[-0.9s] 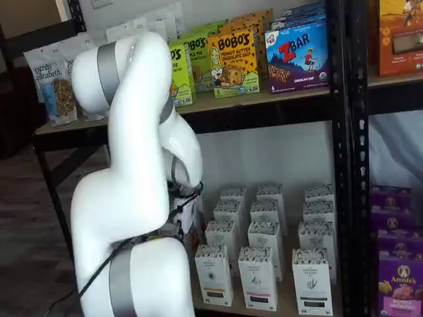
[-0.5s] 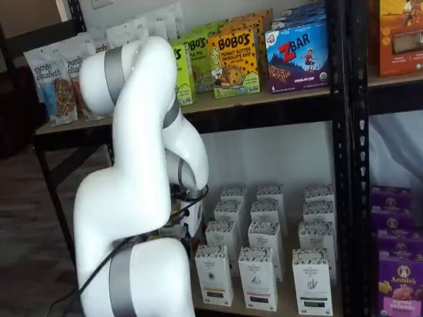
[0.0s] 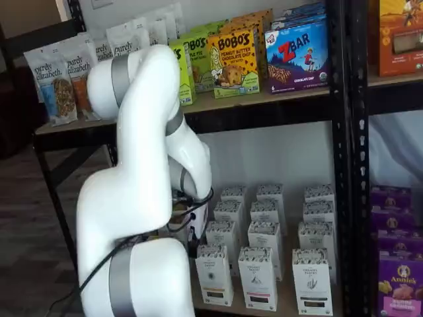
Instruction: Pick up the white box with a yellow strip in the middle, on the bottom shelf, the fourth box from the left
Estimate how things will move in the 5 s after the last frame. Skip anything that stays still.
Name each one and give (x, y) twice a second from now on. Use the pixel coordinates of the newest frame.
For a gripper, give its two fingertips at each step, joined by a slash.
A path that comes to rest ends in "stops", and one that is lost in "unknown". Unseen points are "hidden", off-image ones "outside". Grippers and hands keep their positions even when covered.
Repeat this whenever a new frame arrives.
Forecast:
gripper: (194, 250)/(202, 230) (199, 248)/(206, 228) (205, 248)/(211, 229) (209, 253)/(215, 233) (212, 257)/(218, 238) (214, 260)/(219, 241) (217, 261)/(223, 242) (216, 262)/(222, 243) (216, 260)/(220, 245) stops

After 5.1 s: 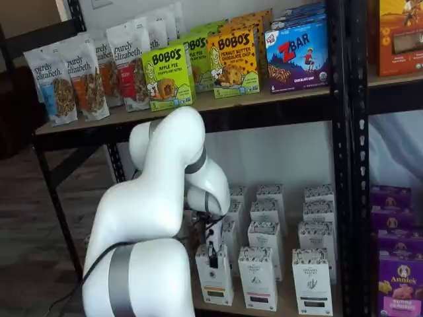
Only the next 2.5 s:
white box with yellow strip: (215, 274) (214, 275) (209, 281) (203, 286) (197, 290) (194, 293)
gripper: (215, 258)/(218, 247) (214, 258)/(217, 248) (208, 265)/(211, 254) (202, 271)/(206, 259) (195, 272)/(199, 260) (188, 272)/(193, 259)

